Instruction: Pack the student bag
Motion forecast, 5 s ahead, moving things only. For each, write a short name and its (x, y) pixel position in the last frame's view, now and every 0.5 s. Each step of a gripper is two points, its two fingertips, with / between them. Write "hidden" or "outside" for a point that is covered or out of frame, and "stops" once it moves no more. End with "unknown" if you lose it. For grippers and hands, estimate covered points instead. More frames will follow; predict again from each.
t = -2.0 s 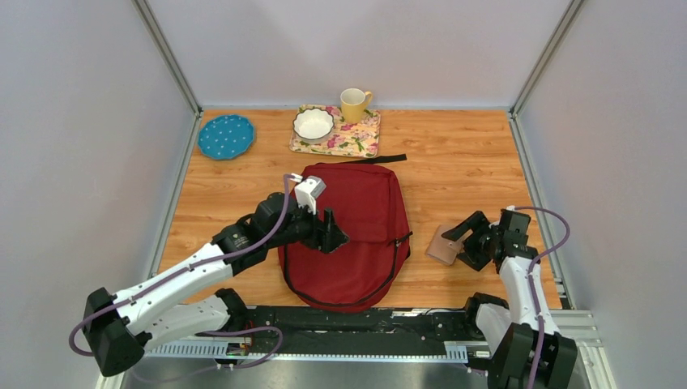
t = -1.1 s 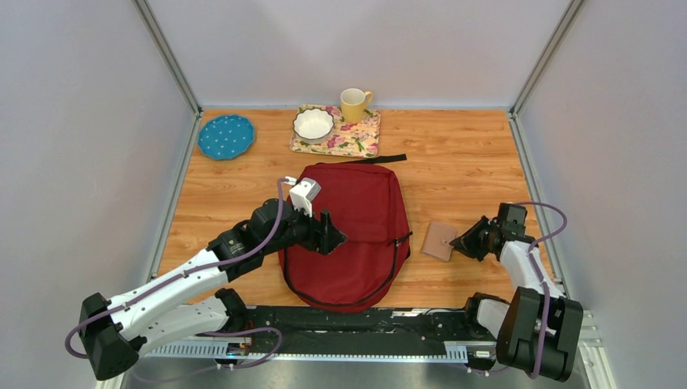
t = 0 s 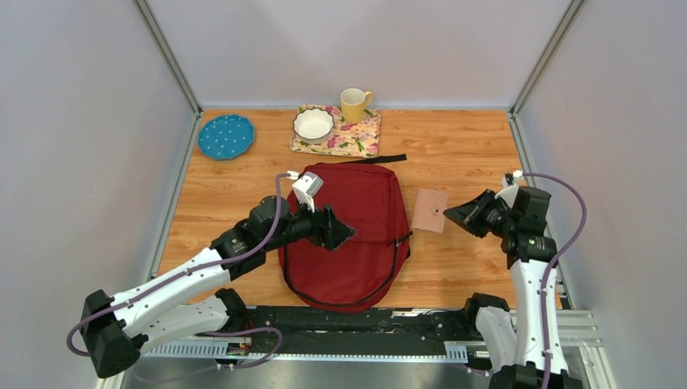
tan leather wallet: (430, 211) (398, 227) (381, 238) (375, 243) (372, 246) (348, 228) (344, 216) (350, 208) (358, 209) (366, 211) (377, 215)
robot's left gripper: (338, 220)/(355, 230) (355, 207)/(368, 220) (367, 211)/(373, 223) (371, 228)/(372, 237) (371, 236)/(371, 236) (344, 222)/(344, 222) (336, 209)/(336, 209) (338, 205)/(338, 205) (338, 207)/(338, 207) (339, 209)/(339, 209) (329, 210)/(340, 209)
robot's right gripper: (445, 211)/(445, 211) (409, 222)/(409, 222) (397, 227)/(397, 227) (391, 230)/(391, 230) (386, 234)/(391, 229) (395, 226)/(419, 221) (364, 237)/(377, 241) (358, 216)/(365, 221) (353, 211)/(355, 214) (353, 213)/(353, 213) (383, 218)/(383, 218)

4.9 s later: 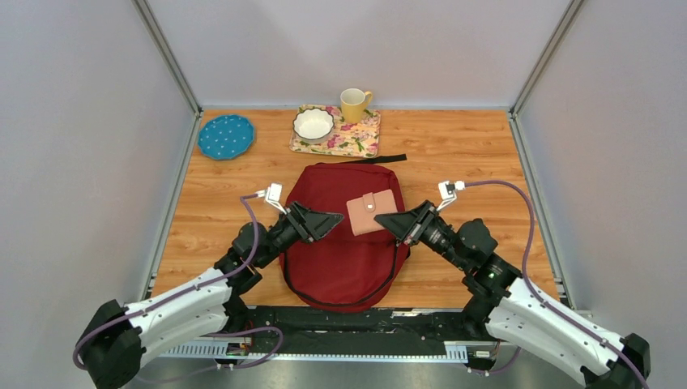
tan leather wallet: (372, 212) (387, 222) (402, 233) (413, 241) (421, 238) (427, 238) stops
robot's left gripper: (333, 216)/(341, 214) (316, 190)/(338, 197) (269, 243)/(293, 244) (295, 263)/(314, 261) (311, 268)/(331, 272) (299, 194)/(327, 208) (306, 175)/(326, 196) (332, 191)/(342, 215) (337, 191)/(343, 214) (337, 204)/(339, 227) (340, 203)/(342, 227)
robot's right gripper: (376, 216)/(377, 217) (407, 230)/(408, 230) (419, 245)/(420, 246) (416, 245)/(417, 246) (422, 243)/(424, 243) (431, 241)/(432, 242) stops

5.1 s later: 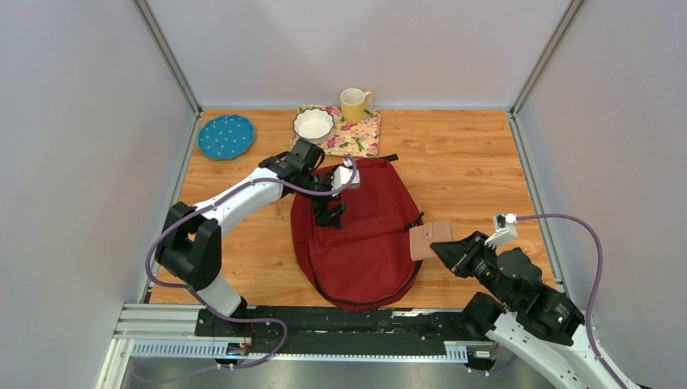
robot's left gripper: (340, 203)/(342, 227) (343, 203)/(345, 226) (344, 179)/(348, 203) (340, 191)/(342, 215) (346, 207)/(345, 230) (348, 215)/(349, 240) (354, 217)/(356, 225) (352, 217)/(352, 217) (346, 211)/(350, 218) (343, 203)/(350, 216) (348, 201)/(357, 218)

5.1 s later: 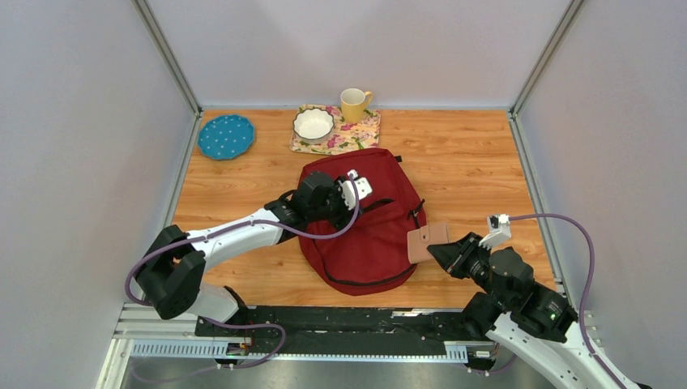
tan leather wallet: (428, 242) (428, 242) (428, 242) (412, 240) (375, 229) (365, 221) (358, 224) (359, 217) (359, 208) stops
robot's left gripper: (348, 199)/(357, 216) (352, 204)/(360, 220) (354, 202)/(360, 210) (357, 204)/(357, 204) (358, 202)/(358, 202) (354, 205)/(354, 205) stops
robot's right gripper: (430, 247)/(431, 248) (430, 247)/(431, 248) (430, 247)/(431, 248) (423, 245)/(425, 246) (380, 232)/(381, 232) (368, 223)/(369, 223) (359, 227)/(360, 228) (363, 214)/(364, 215) (358, 200)/(358, 201) (363, 203)/(370, 213) (365, 211)/(365, 212)

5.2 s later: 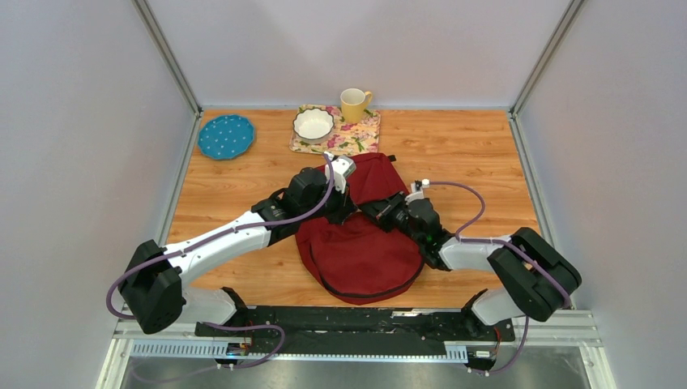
robot's left gripper: (357, 208)/(357, 208) (355, 207)/(355, 207) (352, 207)/(352, 207) (340, 217)/(353, 230) (339, 223)/(351, 237) (326, 211)/(342, 226) (328, 215)/(343, 230) (331, 216)/(345, 231) (333, 216)/(348, 231) (350, 221)/(362, 237) (359, 221)/(369, 237)
robot's right gripper: (359, 203)/(359, 203) (352, 195)/(355, 201) (363, 204)/(375, 212) (386, 214)/(400, 220) (381, 218)/(395, 223) (387, 197)/(403, 202) (385, 208)/(400, 209) (393, 207)/(393, 207) (399, 217)/(399, 217) (395, 224)/(395, 224) (392, 225)/(392, 225)

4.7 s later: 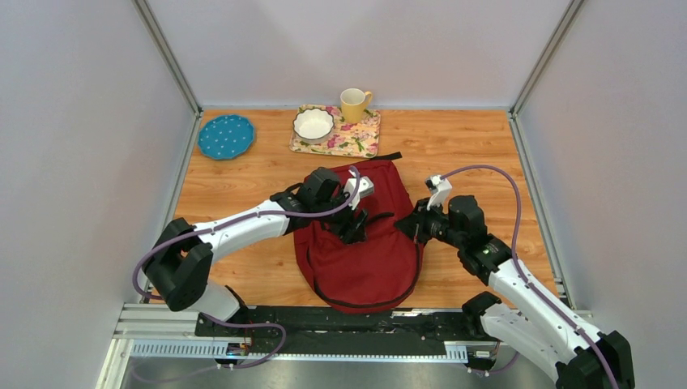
red backpack: (357, 235) (357, 237) (359, 237) (359, 237) (359, 237) (359, 237) (358, 240) (357, 250) stops
robot's left gripper: (356, 224)/(367, 239) (363, 214)/(373, 231) (311, 197)/(332, 215) (288, 230)/(312, 235) (285, 237)/(309, 240) (285, 239)/(309, 243) (285, 241)/(309, 245) (286, 241)/(310, 245) (288, 240)/(312, 244) (287, 239)/(311, 243) (282, 237)/(308, 240)
robot's right gripper: (394, 223)/(394, 223) (392, 227)/(392, 227) (390, 218)/(405, 213) (356, 237)/(369, 225) (360, 235)/(374, 221) (372, 236)/(387, 222) (375, 242)/(378, 239) (374, 242)/(375, 242) (363, 228)/(371, 220) (363, 229)/(363, 229) (364, 224)/(371, 222)

